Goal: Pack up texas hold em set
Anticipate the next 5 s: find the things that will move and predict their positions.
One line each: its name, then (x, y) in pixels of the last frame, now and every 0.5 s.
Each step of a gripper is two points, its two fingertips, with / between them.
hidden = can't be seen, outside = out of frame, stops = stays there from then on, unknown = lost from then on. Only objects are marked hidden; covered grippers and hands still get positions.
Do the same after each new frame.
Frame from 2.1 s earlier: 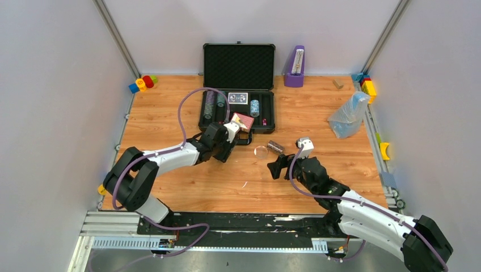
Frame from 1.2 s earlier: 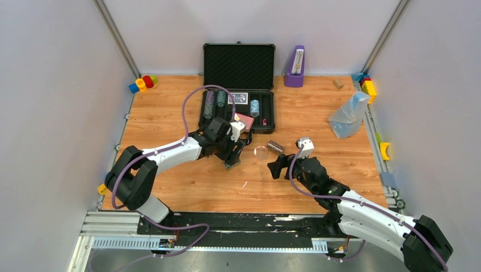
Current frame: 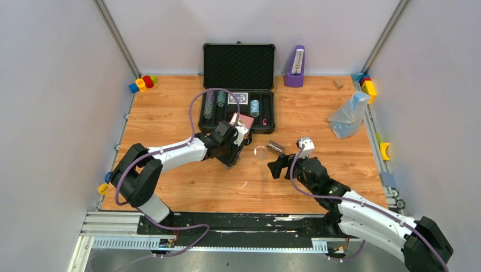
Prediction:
green poker chip stack: (232, 160) hidden hidden hidden (219, 111) stops
robot's left gripper: (229, 159)/(235, 163) (219, 128)/(227, 130) (212, 108)/(220, 109) (215, 108)/(222, 107) (216, 111)/(223, 110) (213, 109)/(226, 108) (216, 116)/(216, 116) (219, 120)/(219, 120) (219, 116)/(219, 116) (212, 120)/(218, 120) (192, 135)/(209, 128)

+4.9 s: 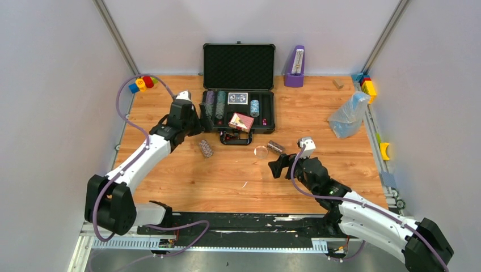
orange-grey poker chip stack: (206, 149) (206, 149) (206, 149) (210, 148) (217, 135) (216, 137) (213, 141) stops
robot's left gripper: (192, 129)/(211, 123) (192, 150)/(207, 140) (199, 153)/(208, 146) (205, 151)/(213, 148) (212, 136)/(221, 134) (217, 139)/(225, 140) (209, 145)/(216, 147) (209, 142)/(217, 144) stops
robot's right gripper: (269, 163)/(287, 159) (269, 163)/(287, 159) (269, 163)/(287, 159) (269, 163)/(287, 159) (271, 162)/(284, 159) (262, 133)/(266, 133) (257, 119)/(258, 119) (256, 112)/(256, 112) (255, 106)/(256, 107) (253, 101)/(263, 104) (246, 129)/(257, 128)

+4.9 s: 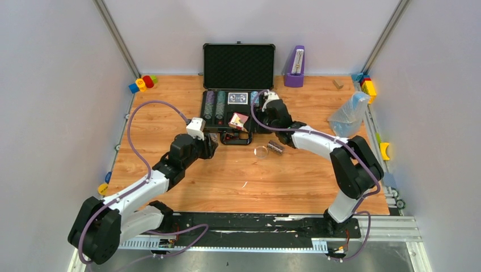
robot's right gripper: (246, 124)/(258, 124) (245, 130)/(255, 127) (244, 125)/(250, 123) (242, 121)/(253, 116) (244, 116)/(259, 110) (244, 115)/(258, 114) (243, 115)/(249, 116) (243, 114)/(248, 114) (246, 113)/(248, 113) (251, 117)/(254, 117) (269, 136)/(275, 135)

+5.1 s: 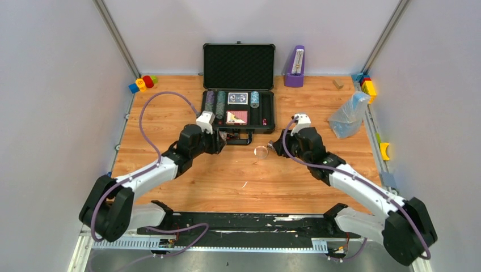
orange-grey poker chip stack: (222, 137) (242, 116) (255, 111) stops
robot's left gripper: (218, 140)/(226, 141) (239, 118)/(246, 118) (251, 110)/(258, 110) (250, 111)/(258, 110) (240, 106)/(257, 107) (217, 124)/(235, 131) (208, 137)/(226, 144) (213, 137)/(230, 145) stops
robot's right gripper: (274, 144)/(280, 143) (280, 150)/(287, 150) (282, 151)/(288, 151) (282, 150)/(289, 150) (282, 150)/(289, 150) (279, 150)/(289, 149) (276, 148)/(295, 148) (278, 151)/(299, 152) (275, 155)/(295, 156) (269, 158)/(286, 160) (271, 152)/(287, 154)

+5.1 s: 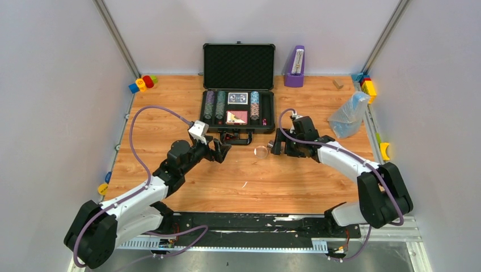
brown poker chip stack: (276, 147) (271, 144) (267, 141) (266, 140) (267, 140) (268, 138) hidden hidden (271, 101) stops
robot's right gripper: (272, 151)/(289, 153) (265, 149)/(283, 146) (267, 150)/(282, 145) (270, 149)/(274, 148) (268, 146)/(277, 144) (259, 138)/(279, 137) (262, 141)/(277, 142) (263, 127)/(278, 123) (260, 105)/(272, 96) (269, 108)/(274, 97) (270, 109)/(273, 96)

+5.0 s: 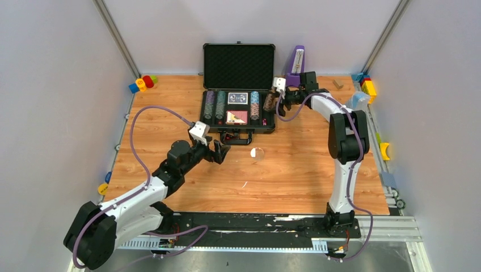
robot's left gripper: (213, 138)/(230, 146) (213, 139)/(230, 147) (213, 139)/(230, 147) (213, 138)/(229, 146) (212, 137)/(229, 145) (212, 138)/(229, 145) (212, 137)/(229, 145) (212, 137)/(229, 145) (211, 136)/(228, 143) (193, 135)/(213, 137) (171, 141)/(189, 133)
robot's right gripper: (270, 110)/(272, 97) (269, 107)/(272, 89) (268, 107)/(280, 92) (266, 105)/(266, 105) (268, 110)/(268, 110) (268, 106)/(268, 106) (271, 104)/(271, 104) (258, 113)/(266, 111) (270, 134)/(291, 134) (269, 136)/(290, 136) (252, 146)/(272, 144)

